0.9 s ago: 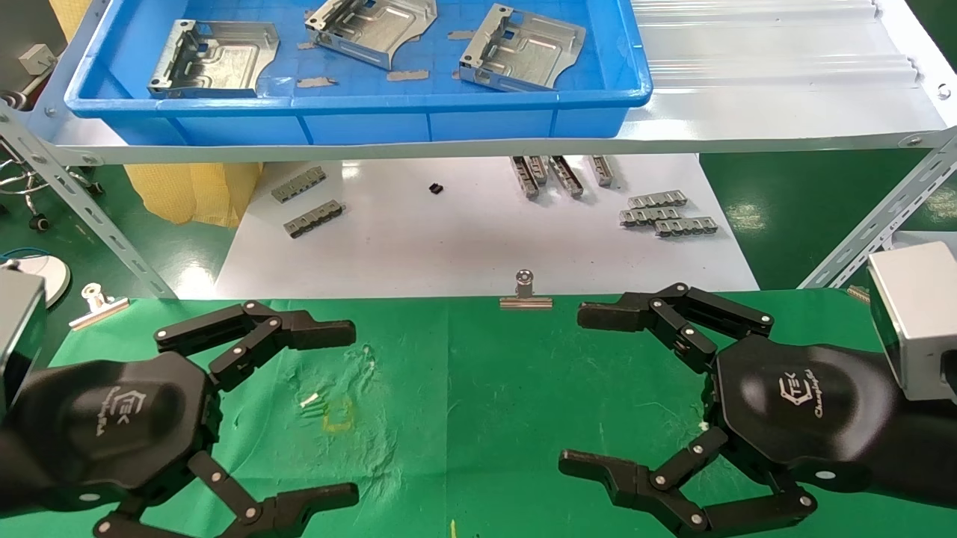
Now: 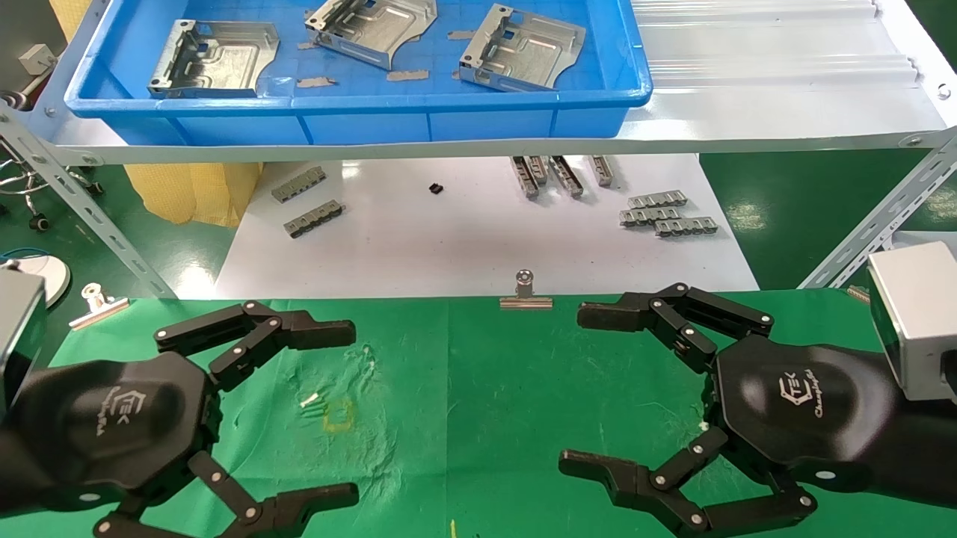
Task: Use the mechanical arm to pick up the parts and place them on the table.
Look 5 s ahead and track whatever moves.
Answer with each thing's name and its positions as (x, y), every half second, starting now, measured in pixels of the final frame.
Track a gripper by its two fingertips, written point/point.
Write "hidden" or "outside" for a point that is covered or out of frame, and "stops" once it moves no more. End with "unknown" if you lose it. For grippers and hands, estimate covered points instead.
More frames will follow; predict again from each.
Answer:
stamped silver metal bracket: (372, 27) (372, 27) (372, 27) (372, 27) (372, 27) (372, 27) (372, 27) (372, 27) (378, 29) (384, 18) (422, 17)
robot's left gripper: (350, 472)/(347, 342) (350, 472)/(347, 342) (350, 472)/(347, 342) (350, 472)/(347, 342) (360, 413)/(352, 290) (383, 29)/outside outside (363, 6)/outside (367, 9)/outside outside outside
robot's right gripper: (569, 462)/(578, 312) (564, 454)/(573, 316) (551, 426)/(558, 333) (544, 392)/(547, 360) (544, 379)/(544, 371) (544, 379)/(544, 372) (544, 379)/(544, 372) (544, 379)/(544, 372) (544, 387)/(546, 364) (548, 417)/(555, 340) (562, 450)/(570, 319)

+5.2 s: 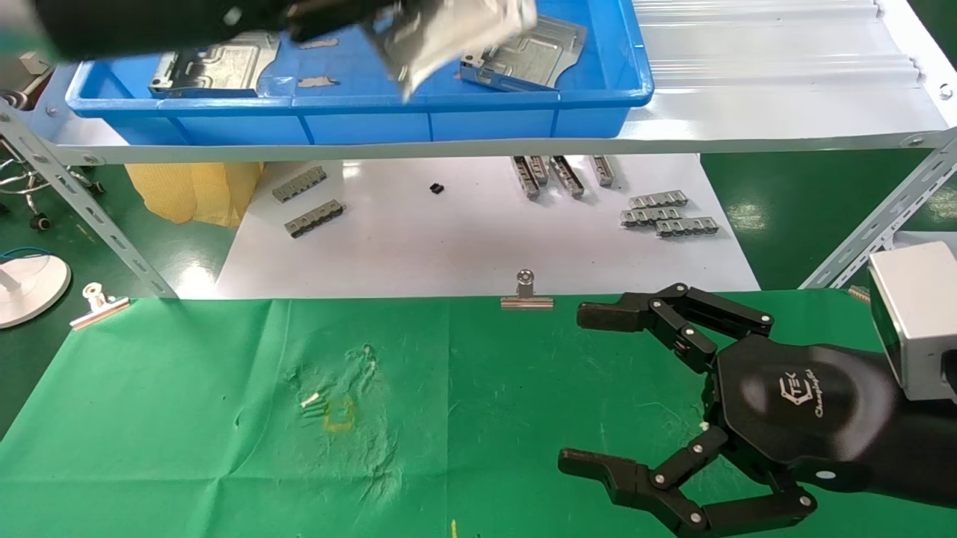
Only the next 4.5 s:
stamped silver metal bracket: (446, 21) (380, 206) (335, 398) (338, 407) stops
robot's left gripper: outside (367, 190)/(365, 177) (341, 347)/(342, 337) (342, 361)/(344, 349) (353, 357)/(354, 329) (353, 360)/(351, 306) (361, 357)/(351, 287) (362, 358)/(349, 280) (357, 387)/(345, 293) (352, 452)/(347, 331)

